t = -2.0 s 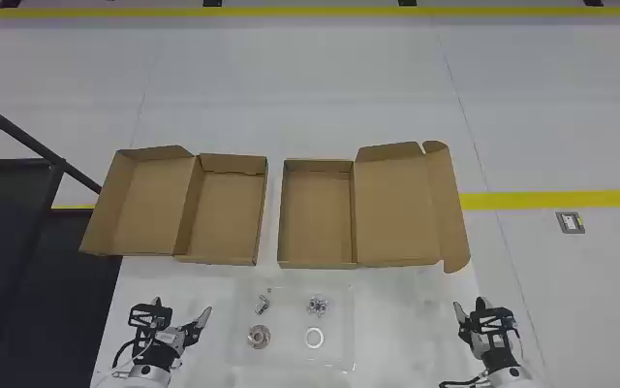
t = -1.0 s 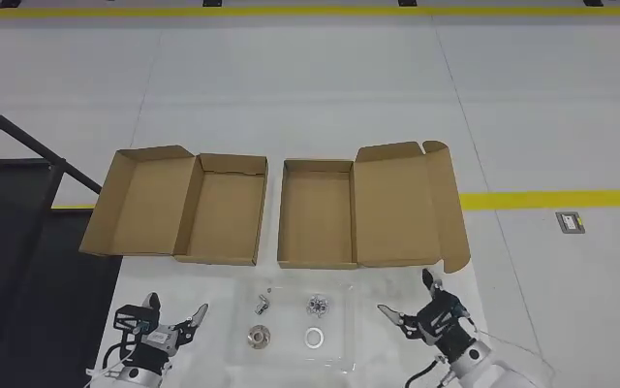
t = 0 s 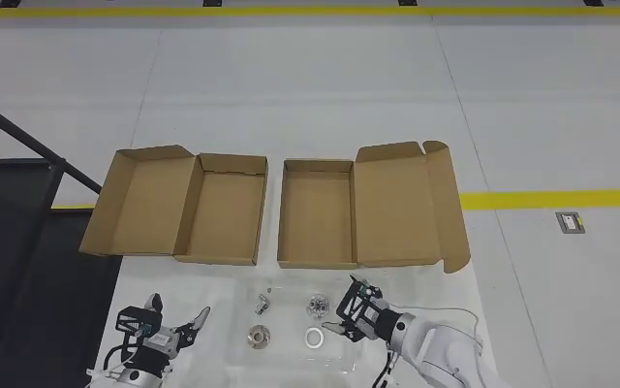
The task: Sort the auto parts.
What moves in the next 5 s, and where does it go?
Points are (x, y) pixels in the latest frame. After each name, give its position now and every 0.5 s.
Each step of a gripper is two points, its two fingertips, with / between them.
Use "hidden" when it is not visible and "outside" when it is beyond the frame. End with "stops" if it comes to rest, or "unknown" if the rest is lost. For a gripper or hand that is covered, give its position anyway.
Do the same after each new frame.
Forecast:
perforated round metal hub: (318, 306) (320, 304) (321, 304) (319, 299) (316, 293) (313, 286) (315, 267) (317, 232) (316, 213) (318, 219) (323, 224)
robot's right gripper: (322, 329)/(354, 275) (308, 333)/(332, 280) (307, 336)/(330, 284) (302, 330)/(328, 281) (307, 313)/(319, 293) (294, 286)/(307, 266) (297, 281)/(311, 262) (308, 219)/(324, 209) (308, 218)/(323, 210) (309, 224)/(324, 217) (303, 230)/(336, 216)

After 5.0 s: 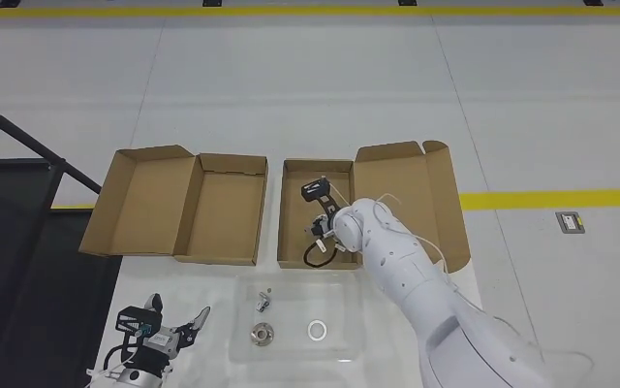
robot's right gripper: (303, 230)/(336, 216) (278, 217)/(319, 190) (248, 226)/(284, 185) (245, 251)/(275, 200) (237, 272)/(261, 211) (262, 351)/(267, 279) (261, 348)/(267, 277) (290, 364)/(294, 296) (306, 353)/(312, 304) (312, 356)/(319, 308) (314, 350)/(320, 315)

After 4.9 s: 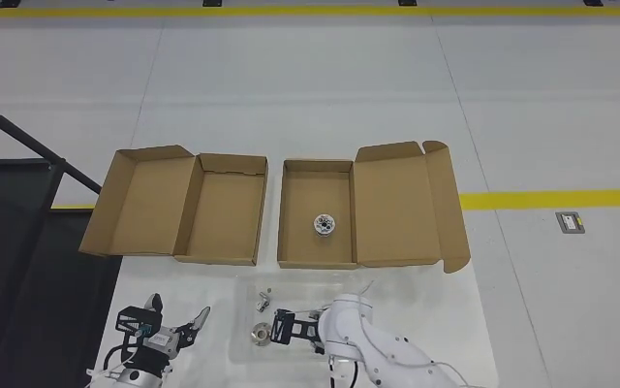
silver metal ring: hidden hidden hidden hidden hidden (298, 300) (297, 278) (305, 239) (300, 225) (294, 237) (294, 243)
robot's right gripper: (313, 350)/(319, 315) (315, 346)/(320, 314) (315, 344)/(321, 314) (314, 338)/(320, 311) (314, 332)/(318, 312) (292, 304)/(299, 284) (289, 295)/(298, 275) (294, 235)/(307, 220) (290, 227)/(302, 214) (287, 244)/(296, 230) (285, 251)/(296, 232)

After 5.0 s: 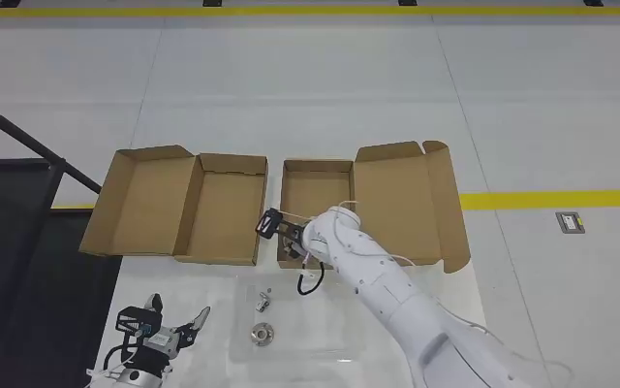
robot's left gripper: (152, 295)/(211, 309) (152, 295)/(211, 309) (152, 295)/(211, 309) (152, 295)/(211, 309) (152, 295)/(211, 309) (175, 278)/(228, 312) (228, 265)/(261, 322) (232, 269)/(262, 326) (252, 282)/(274, 339) (262, 282)/(282, 337) (263, 282)/(280, 317)
robot's right gripper: (285, 251)/(296, 232) (287, 253)/(302, 227) (273, 237)/(290, 209) (262, 258)/(287, 212) (274, 271)/(308, 214) (284, 288)/(315, 221) (329, 340)/(353, 265) stops

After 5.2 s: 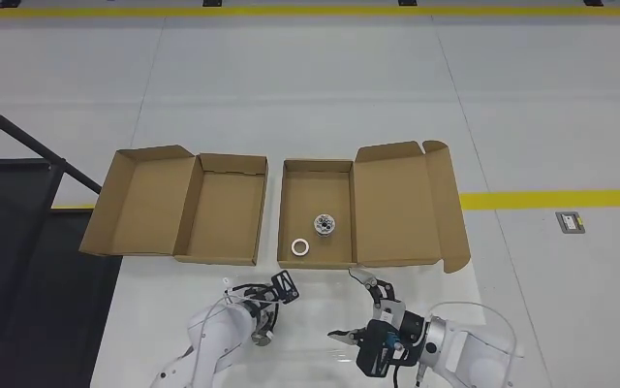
small metal elbow fitting: hidden hidden hidden (245, 288) (240, 275) (234, 245) (235, 226) (234, 220) stops
robot's left gripper: (262, 283)/(278, 316) (265, 288)/(275, 309) (272, 297)/(273, 298) (269, 287)/(270, 289) (249, 264)/(250, 266) (235, 228)/(236, 229) (235, 213)/(236, 213) (220, 199)/(250, 213) (220, 191)/(255, 220) (254, 244)/(274, 304) (254, 249)/(272, 311)

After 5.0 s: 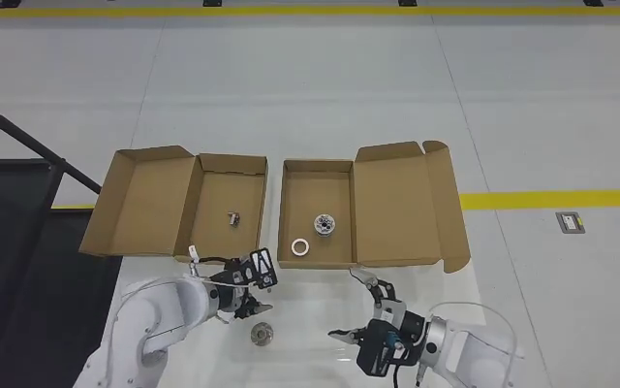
round steel flange: (262, 334) (262, 334) (262, 334) (262, 334) (262, 334) (262, 334) (262, 334) (262, 334) (266, 327) (265, 291) (262, 259)
robot's left gripper: (254, 249)/(272, 311) (267, 285)/(272, 350) (263, 299)/(267, 350) (262, 312)/(265, 356) (262, 322)/(264, 353) (263, 317)/(267, 348) (263, 317)/(267, 345) (263, 318)/(267, 342) (267, 318)/(269, 329) (276, 291)/(279, 302) (232, 224)/(240, 232)
robot's right gripper: (329, 338)/(354, 264) (367, 295)/(428, 245) stops

